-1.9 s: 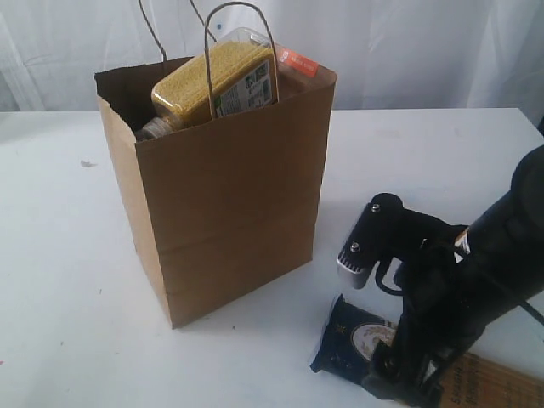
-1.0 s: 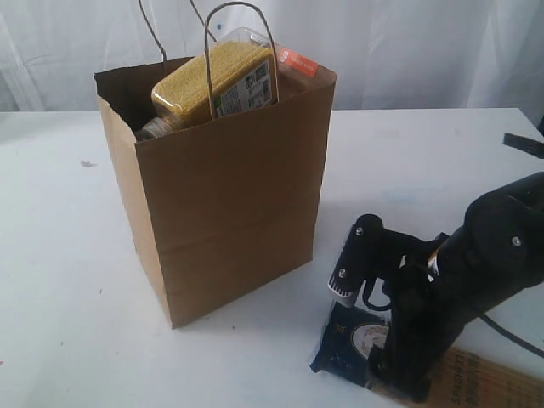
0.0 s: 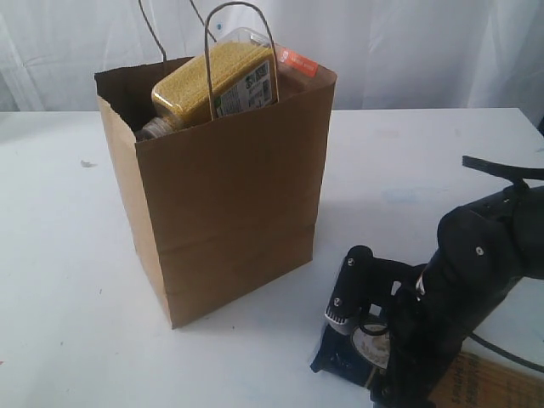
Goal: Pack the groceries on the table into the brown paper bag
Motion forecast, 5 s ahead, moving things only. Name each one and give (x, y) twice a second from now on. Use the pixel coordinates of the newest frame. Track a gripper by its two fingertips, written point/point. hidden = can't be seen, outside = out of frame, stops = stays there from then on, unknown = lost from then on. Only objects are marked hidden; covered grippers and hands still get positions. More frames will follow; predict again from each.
spaghetti packet with dark blue ends: (450, 377) (450, 377) (455, 379) (446, 371) (442, 316) (468, 242) (409, 162) (351, 81) (293, 0) (280, 0) (266, 0)
robot's right gripper: outside/(406, 329) (384, 397)/(406, 335) (397, 380)/(410, 351) (396, 354)/(413, 334) (407, 279)/(429, 260) (461, 211)/(486, 192) outside outside outside outside outside

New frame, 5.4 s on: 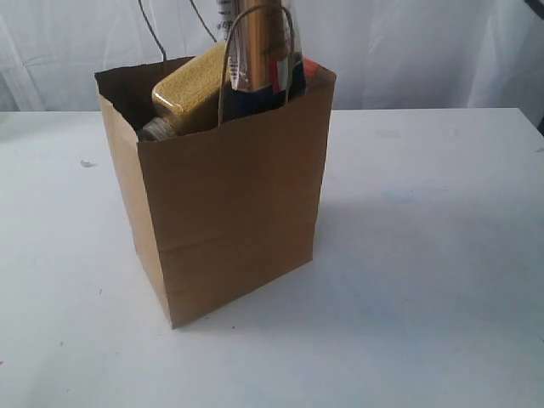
spaghetti packet with dark blue ends: (255, 0) (245, 22) (206, 21) (208, 51) (217, 92) (206, 91) (201, 94) (214, 112) (224, 121) (224, 124) (227, 134)
brown pouch with orange label: (285, 115) (286, 117) (285, 117) (285, 118) (288, 123) (286, 124) (284, 125) (285, 130) (287, 133) stops
robot's right gripper: outside outside outside outside (198, 6)/(222, 3) (198, 10)/(221, 5) outside (184, 12)/(209, 5) (192, 25)/(216, 16) (190, 19)/(214, 8) (181, 30)/(222, 10)

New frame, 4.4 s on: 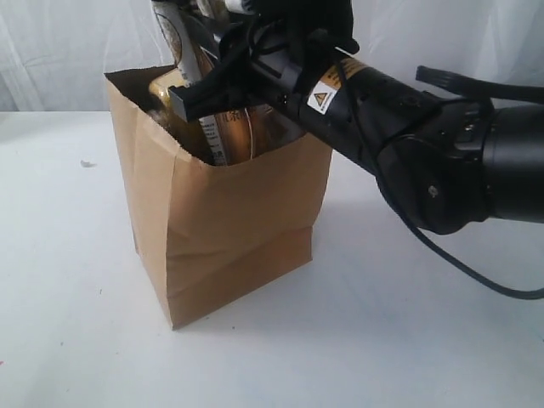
spaghetti packet with dark blue ends: (224, 122) (226, 133) (226, 141) (224, 143) (224, 143) (224, 143) (224, 144) (224, 145) stops
clear bottle of yellow grain: (213, 89) (213, 89) (215, 90) (216, 91) (217, 93) (218, 94) (219, 95) (221, 97) (223, 98) stops
brown pouch with orange label: (287, 134) (290, 136) (292, 138) (294, 140) (295, 141) (296, 141) (297, 143) (300, 145) stops
robot's right gripper: (191, 21)/(215, 10) (183, 33)/(221, 14) outside (173, 6)/outside outside outside outside (539, 124)/(539, 124) outside outside outside

